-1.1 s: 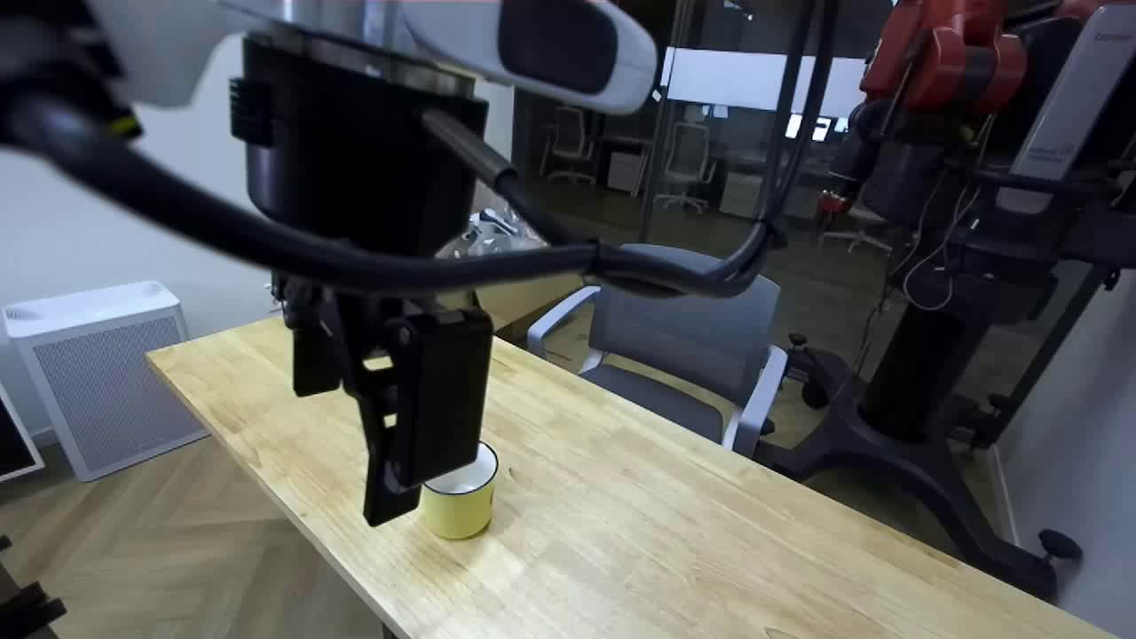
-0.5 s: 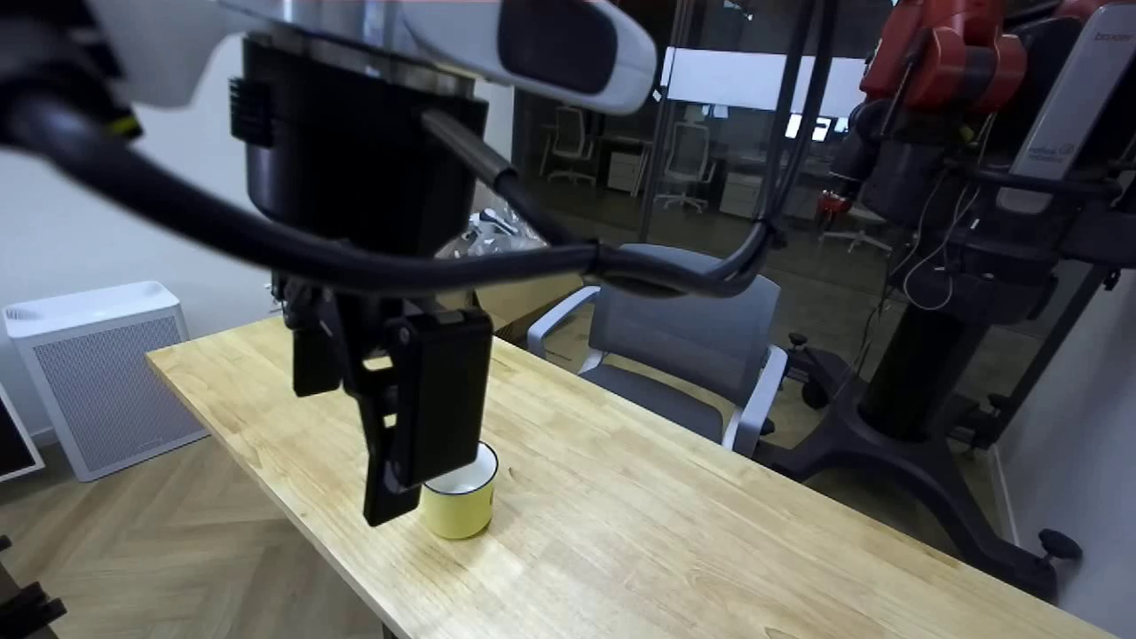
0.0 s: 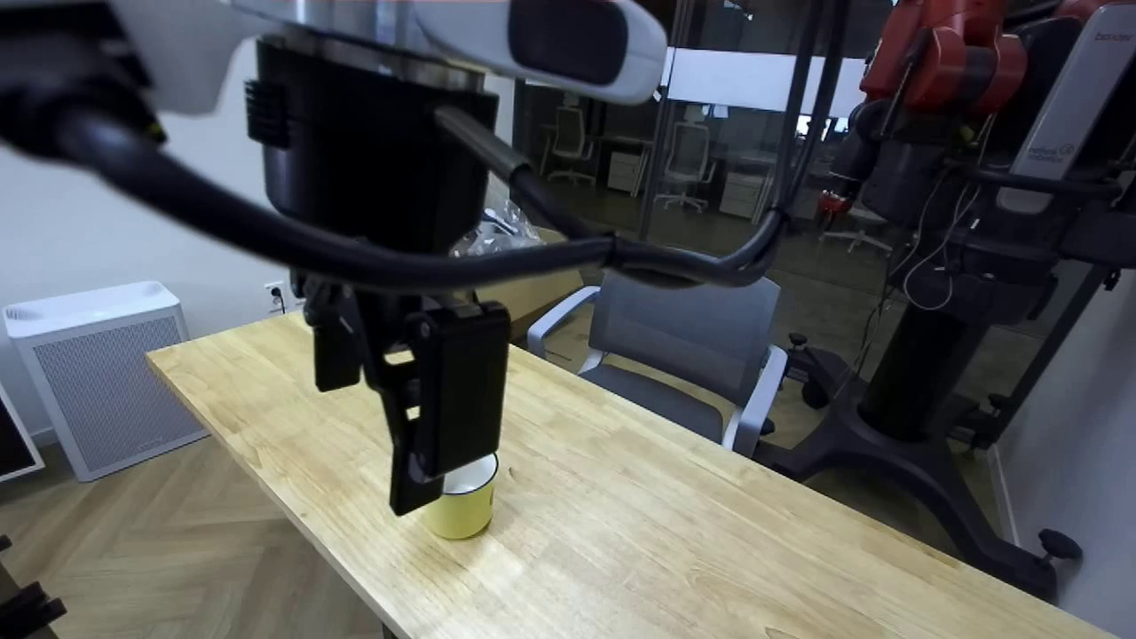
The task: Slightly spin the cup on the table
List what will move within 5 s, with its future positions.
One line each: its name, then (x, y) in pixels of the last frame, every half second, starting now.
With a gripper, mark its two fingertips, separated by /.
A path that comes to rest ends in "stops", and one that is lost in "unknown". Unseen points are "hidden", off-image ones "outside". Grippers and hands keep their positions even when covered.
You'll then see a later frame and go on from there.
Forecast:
yellow mug: (458, 488) (458, 488) (458, 488) (458, 488) (458, 488) (458, 488) (459, 488) (459, 487) (463, 484) (468, 479) (473, 470)
gripper: (409, 502)/(339, 391) (607, 451)/(521, 376) (621, 474)/(546, 409) (560, 454)/(484, 418) (530, 447)/(455, 426) (539, 466)/(466, 450) (538, 483)/(469, 469) (541, 474)/(476, 465) (526, 476)/(489, 472) (507, 470)/(499, 469) (506, 469)/(499, 469)

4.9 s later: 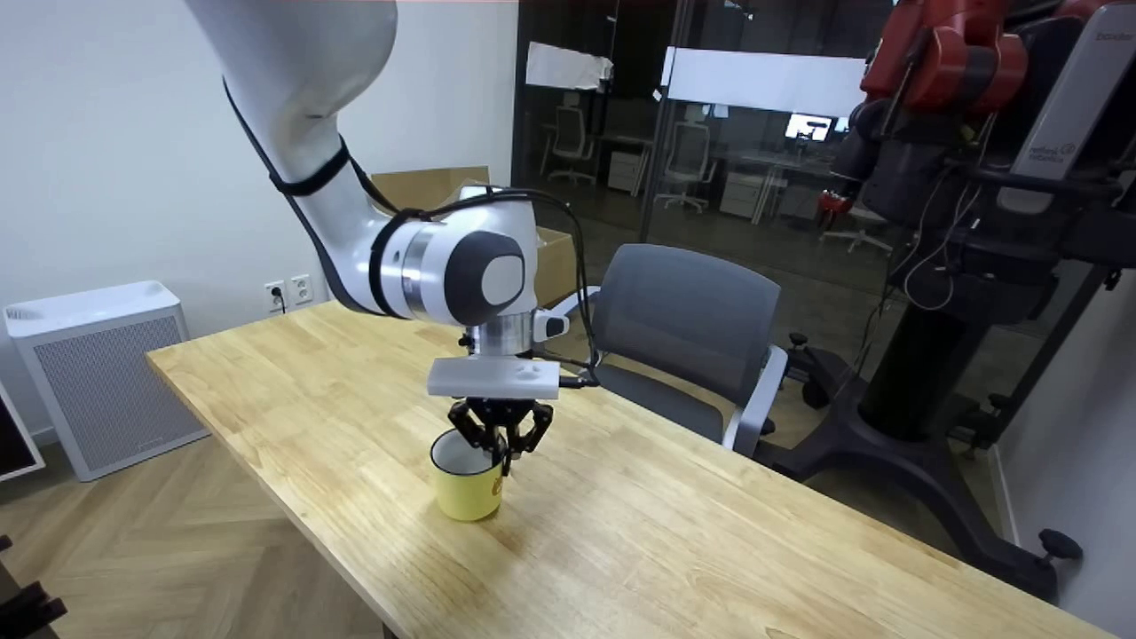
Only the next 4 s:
yellow mug: (467, 474) (489, 461) (512, 456) (534, 456) (556, 456) (548, 450) (538, 442) (508, 444) (525, 460)
gripper: (507, 469)/(499, 469) (512, 462)/(505, 460) (556, 464)/(550, 460) (574, 477)/(570, 472) (565, 463)/(563, 456) (554, 448)/(561, 417) (538, 411)/(568, 371) (528, 387)/(571, 353) (518, 370)/(563, 336)

